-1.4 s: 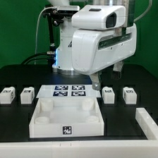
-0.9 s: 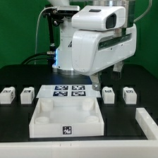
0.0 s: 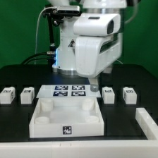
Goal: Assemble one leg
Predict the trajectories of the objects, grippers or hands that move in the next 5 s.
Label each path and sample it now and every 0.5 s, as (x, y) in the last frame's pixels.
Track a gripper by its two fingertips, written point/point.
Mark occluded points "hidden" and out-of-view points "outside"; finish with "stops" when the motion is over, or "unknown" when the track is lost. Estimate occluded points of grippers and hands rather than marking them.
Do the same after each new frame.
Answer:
white square tabletop: (67, 117) (67, 118) (67, 119) (67, 120) (68, 120) (71, 122) (100, 128) (109, 128) (110, 128) stops
robot gripper: (95, 91)/(106, 81) (86, 96)/(94, 88) (78, 101)/(81, 95) (69, 106)/(69, 102) (69, 105)/(69, 103) (72, 106)/(72, 103) (98, 112)/(97, 109) (105, 112)/(104, 109) (106, 113)/(104, 108) (106, 111)/(104, 103) (107, 109)/(104, 96)

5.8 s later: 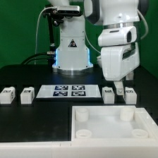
white table leg with tags: (130, 95) (130, 95) (130, 95) (130, 95) (130, 95) (130, 95) (130, 95) (130, 95) (131, 95) (129, 86) (126, 76)
robot gripper: (120, 95)/(129, 85) (118, 96)/(142, 86) (118, 96)/(146, 89) (120, 95)/(149, 90) (121, 95)/(150, 91) (119, 97)/(149, 93) (120, 99)/(144, 96) (124, 98)/(137, 97) (125, 98)/(137, 97) (122, 87)/(136, 84) (119, 75)/(135, 71)

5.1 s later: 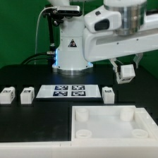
white table leg with tags: (126, 74) (121, 81) (134, 69) (138, 76) (148, 93) (142, 107) (142, 111) (142, 114) stops
robot gripper: (119, 72)/(135, 69) (114, 75)/(130, 72) (125, 59)/(144, 53) (127, 66)/(147, 60) (137, 82)/(157, 76) (131, 97)/(152, 92) (131, 100)/(152, 95) (132, 103)/(152, 98) (131, 104)/(152, 99) (128, 105)/(155, 99) (124, 107)/(157, 99)

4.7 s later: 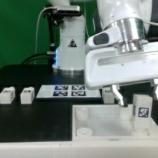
white table leg with tags: (142, 114) (142, 114) (142, 114) (142, 114) (142, 114) (142, 114) (138, 114) (140, 115) (143, 116) (145, 117) (145, 117)
robot gripper: (126, 106)/(157, 99) (123, 107)/(157, 99) (122, 106)/(157, 98) (121, 102)/(157, 94) (125, 107)/(157, 99) (123, 111)/(156, 103) (128, 109)/(148, 107) (129, 107)/(148, 110) (129, 105)/(147, 115) (129, 104)/(148, 118) (126, 109)/(151, 114)

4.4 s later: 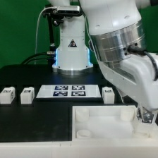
white table leg with tags: (145, 117) (145, 117) (145, 117) (145, 117) (139, 117) (139, 117) (142, 118) (142, 118) (142, 118) (140, 118) (139, 118)
robot gripper: (129, 104)/(147, 119) (127, 108)/(151, 115) (124, 112)/(154, 111) (121, 116)/(157, 107) (129, 112)/(149, 112) (132, 109)/(148, 117) (134, 109)/(147, 120) (127, 110)/(156, 118) (122, 116)/(157, 112) (125, 117)/(153, 112) (128, 113)/(148, 118)

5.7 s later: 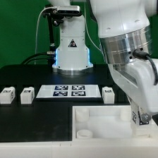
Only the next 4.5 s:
robot gripper: (135, 110)/(145, 121) (127, 108)/(157, 117) (127, 114)/(157, 112) (129, 113)/(154, 115) (132, 112)/(151, 119) (133, 110)/(150, 122) (131, 109)/(154, 123) (127, 112)/(157, 117) (124, 117)/(157, 112) (130, 115)/(151, 117)

